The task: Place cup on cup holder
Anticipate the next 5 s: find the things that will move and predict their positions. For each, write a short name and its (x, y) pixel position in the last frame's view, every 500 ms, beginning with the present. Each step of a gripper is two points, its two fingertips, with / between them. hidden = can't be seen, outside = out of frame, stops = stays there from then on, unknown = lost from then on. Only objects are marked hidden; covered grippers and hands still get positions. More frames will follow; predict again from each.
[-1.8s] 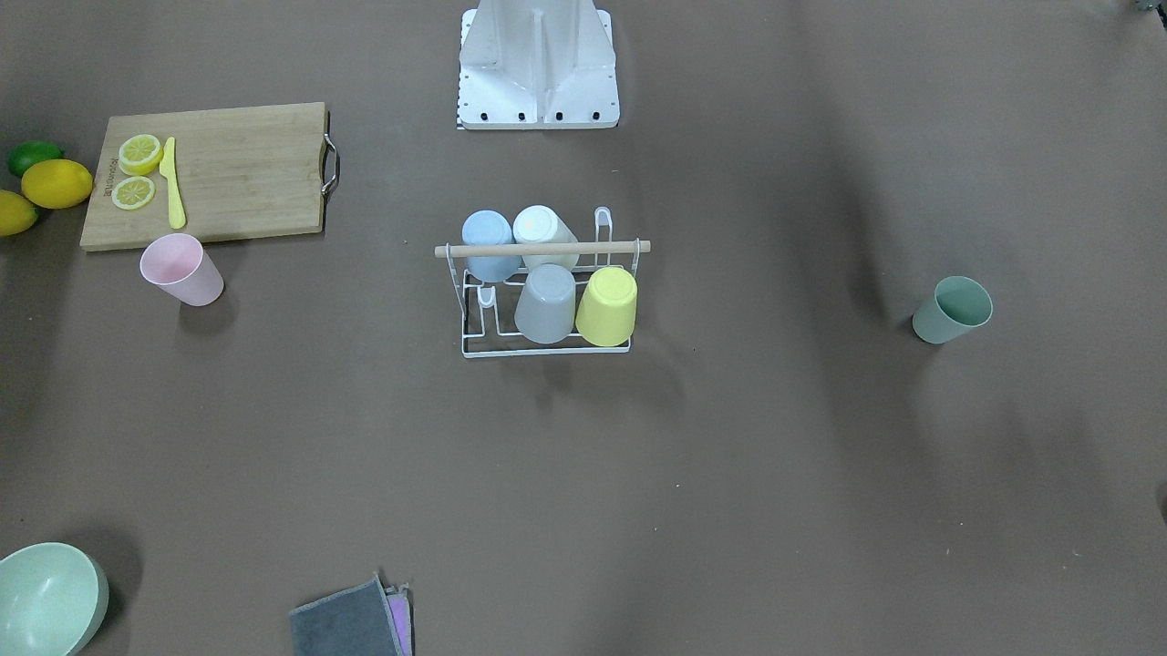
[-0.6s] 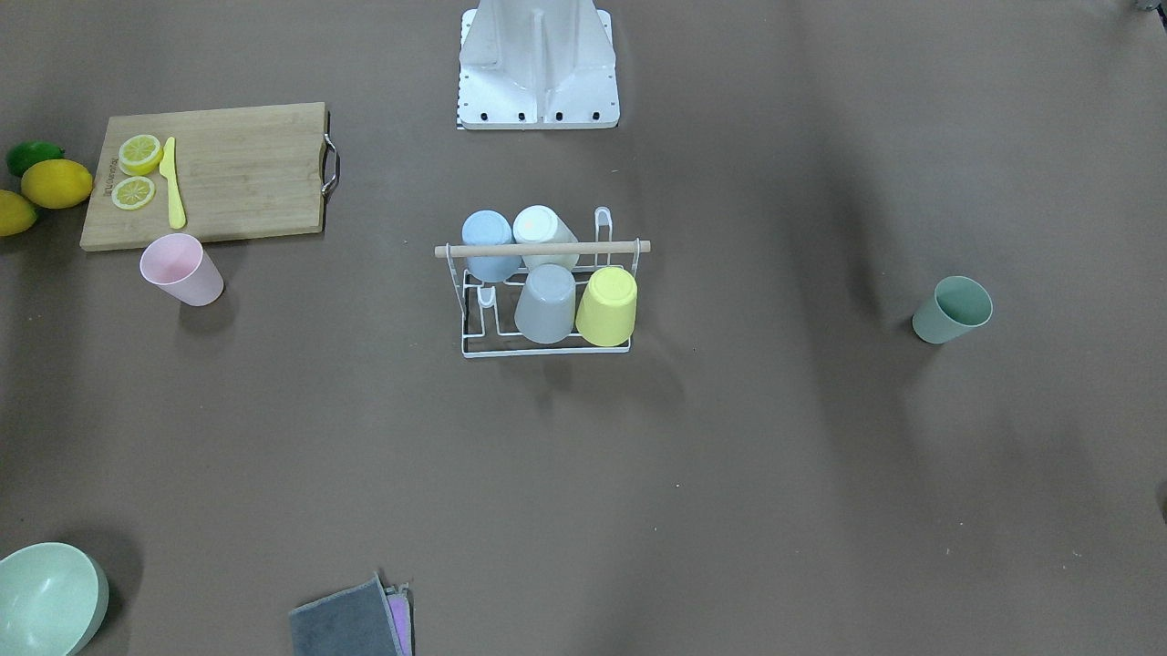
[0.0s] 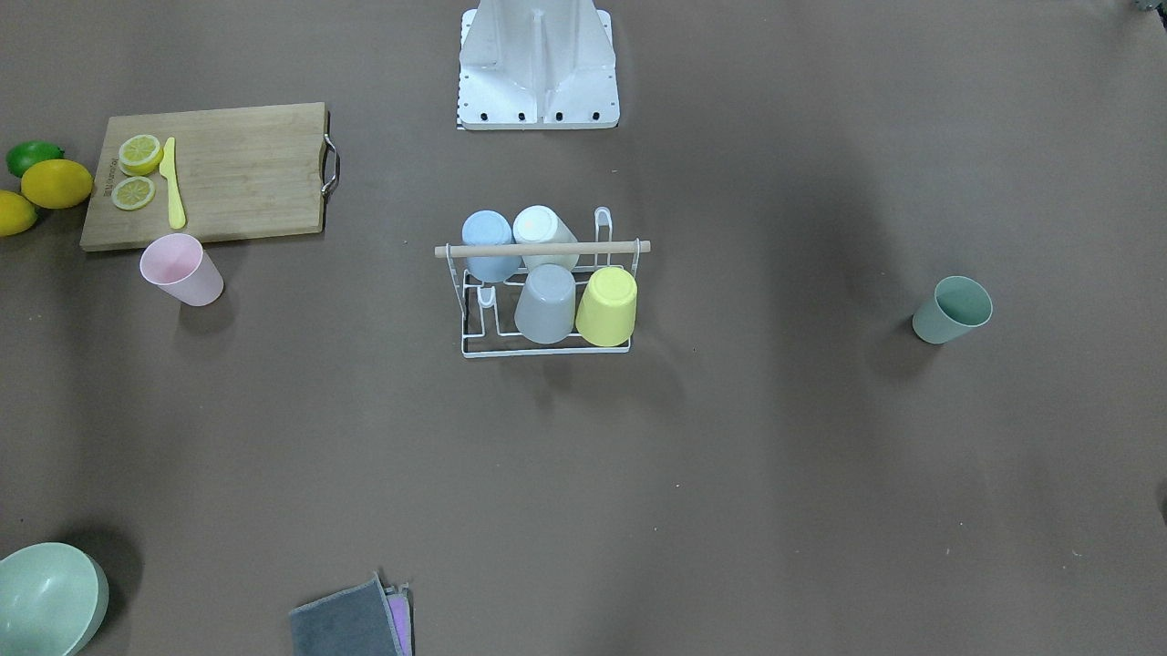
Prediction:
robot's left gripper: outside outside outside/(1163, 399) outside/(1142, 428) outside outside/(1134, 451) (1107, 454)/(1013, 459) (1023, 437)/(936, 436) (1026, 413)/(944, 406) (1007, 390)/(933, 374) (982, 370)/(913, 349)
robot's right gripper: outside (34, 332)/outside (94, 340)/(13, 343) (146, 332)/(71, 333) (190, 312)/(119, 316) (222, 307)/(154, 313) (221, 301)/(155, 310) (215, 297)/(148, 304) (218, 290)/(153, 297) (226, 284)/(162, 292) (225, 278)/(163, 287)

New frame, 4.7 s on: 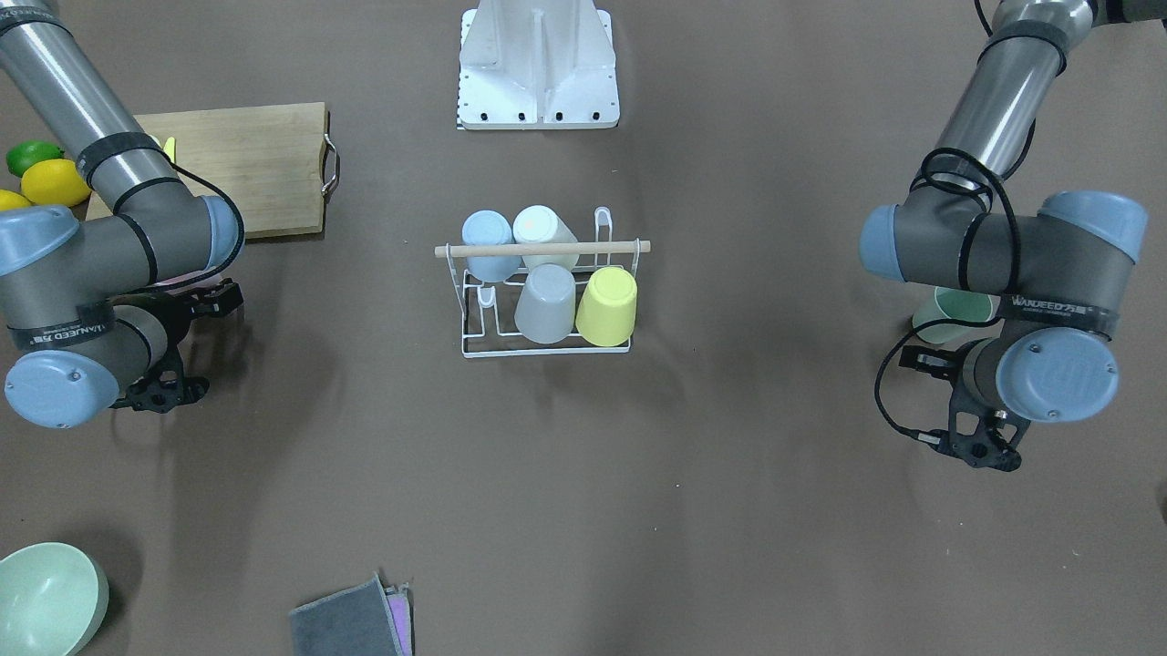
pink cup: hidden hidden hidden hidden (133, 286) (103, 294) (49, 308) (26, 305) (22, 308) (22, 313) (22, 318)
green cup: (952, 310) (952, 310) (952, 310) hidden hidden hidden hidden (996, 310) (1015, 339) (1039, 376) (1064, 413)
robot's left gripper: (992, 381)/(921, 363) (981, 363)/(913, 341) (976, 354)/(911, 329) (970, 345)/(908, 319) (973, 338)/(912, 312) (972, 331)/(912, 306) (964, 328)/(918, 310) (993, 336)/(943, 319) (1026, 349)/(971, 333) (1082, 376)/(1019, 359) (1088, 431)/(1020, 415)
robot's right gripper: (227, 281)/(163, 289) (222, 276)/(165, 283) (220, 270)/(174, 275) (219, 271)/(173, 276) (189, 286)/(142, 291) (136, 306)/(87, 313) (94, 316)/(45, 325) (66, 314)/(20, 329) (55, 317)/(12, 338) (54, 316)/(19, 346) (57, 317)/(25, 350)

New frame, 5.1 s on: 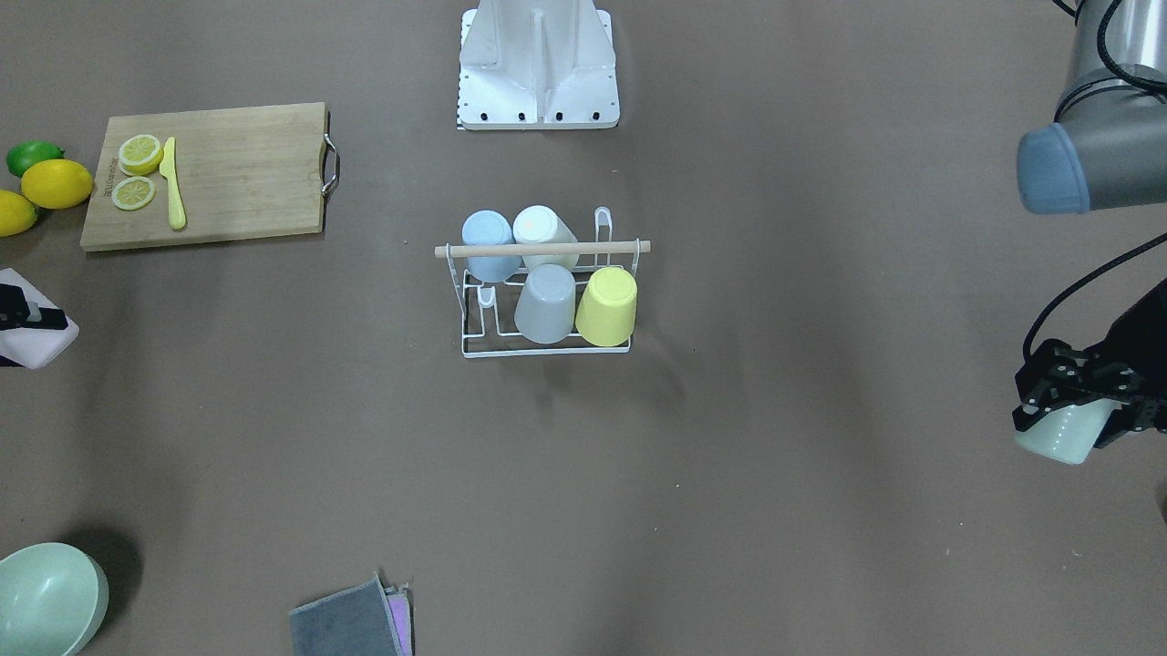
pink cup: (22, 319) (40, 317) (58, 315) (76, 301) (94, 289) (109, 277) (126, 267) (149, 265) (172, 263) (208, 256) (243, 254)
green cup: (1070, 423) (1062, 396) (1046, 368) (914, 308) (804, 254) (730, 209) (667, 172) (653, 175) (639, 178) (630, 197) (615, 192)
robot's left gripper: (1088, 440)/(1019, 424) (1084, 448)/(1012, 425) (1074, 412)/(1001, 375) (945, 361)/(877, 310) (807, 289)/(748, 227) (733, 239)/(681, 178) (674, 202)/(628, 150) (656, 210)/(613, 164) (652, 208)/(610, 161) (646, 229)/(605, 186) (626, 219)/(585, 177)
robot's right gripper: (58, 316)/(27, 350) (67, 312)/(40, 348) (91, 306)/(72, 345) (110, 289)/(100, 334) (119, 269)/(119, 322) (139, 256)/(152, 312) (133, 225)/(158, 287) (136, 219)/(168, 283) (173, 217)/(209, 281) (209, 208)/(248, 272) (244, 206)/(285, 270)

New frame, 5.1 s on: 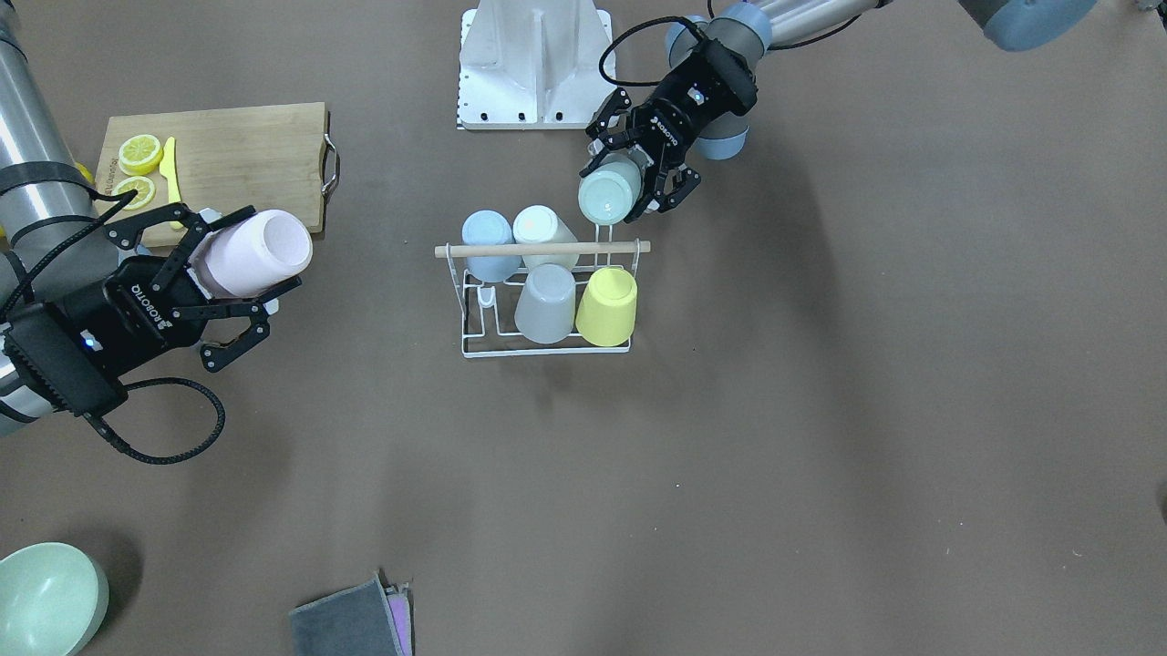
pink cup: (252, 253) (290, 247) (335, 235) (384, 221) (415, 224) (428, 228) (438, 232) (448, 234) (459, 230) (469, 226) (477, 229)
green cup: (611, 190) (610, 201) (608, 215) (606, 229) stops
robot's left gripper: (625, 218)/(585, 177) (625, 226)/(585, 186) (625, 238)/(585, 200) (635, 238)/(583, 189) (636, 232)/(582, 179) (664, 235)/(604, 177) (708, 305)/(639, 246) (806, 406)/(729, 354) (922, 465)/(840, 430) (1024, 485)/(942, 468) (1108, 484)/(1027, 472)
robot's right gripper: (251, 204)/(292, 268) (284, 194)/(328, 259) (324, 184)/(370, 248) (376, 170)/(422, 230) (410, 175)/(455, 229) (419, 181)/(463, 234) (423, 183)/(468, 235) (442, 189)/(486, 239) (455, 180)/(500, 229) (461, 177)/(508, 226) (467, 189)/(511, 237)

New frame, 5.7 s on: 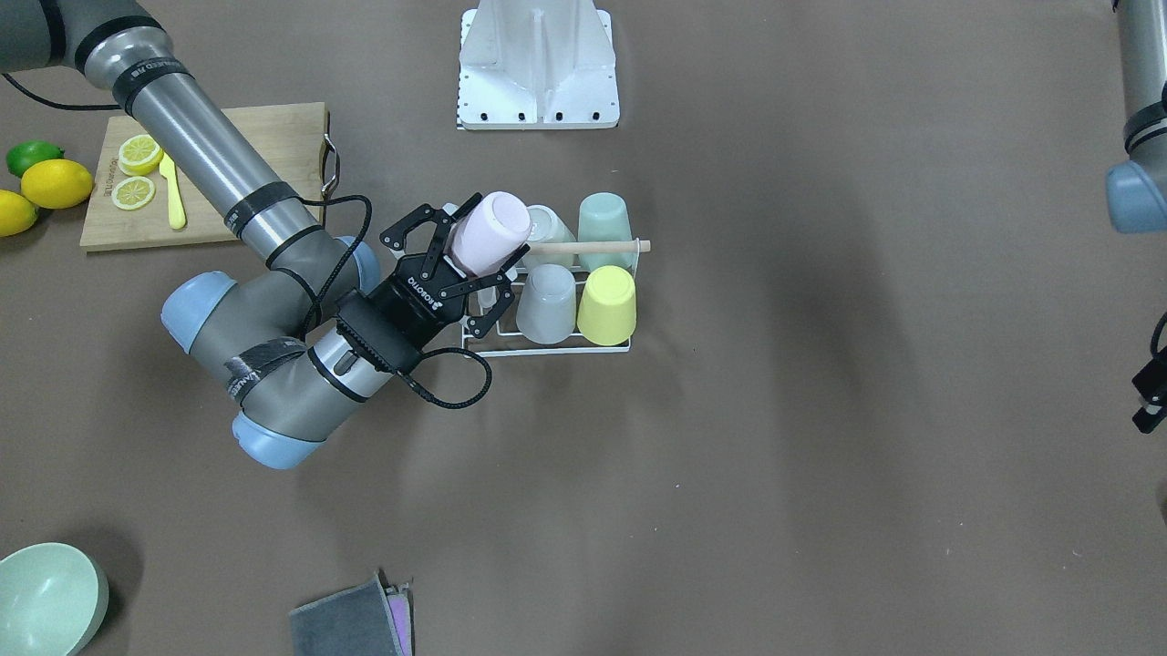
pink cup: (489, 233) (493, 235) (497, 236) (499, 242) (498, 251) (496, 264) (495, 276) (494, 285) stops
robot's left gripper: outside/(1141, 429) outside outside outside outside outside outside outside outside stops
robot's right gripper: (481, 190)/(523, 236) (492, 189)/(535, 234) (494, 191)/(536, 236) (491, 198)/(533, 243) (492, 208)/(532, 254) (495, 218)/(533, 264) (498, 216)/(537, 262) (488, 214)/(536, 272) (479, 218)/(529, 278) (370, 241)/(422, 314) (250, 268)/(296, 347)

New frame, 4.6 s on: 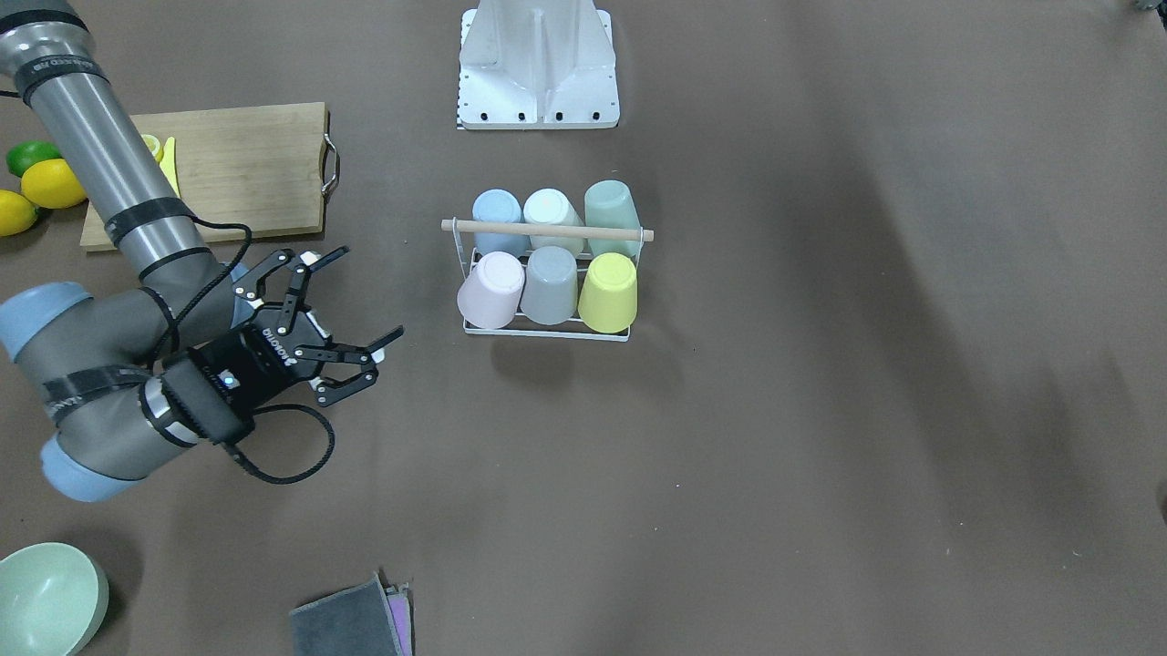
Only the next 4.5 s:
robot's right gripper: (349, 244)/(401, 318) (233, 273)/(277, 351) (135, 267)/(170, 346) (69, 229)/(98, 304) (26, 252)/(30, 311) outside outside outside outside outside

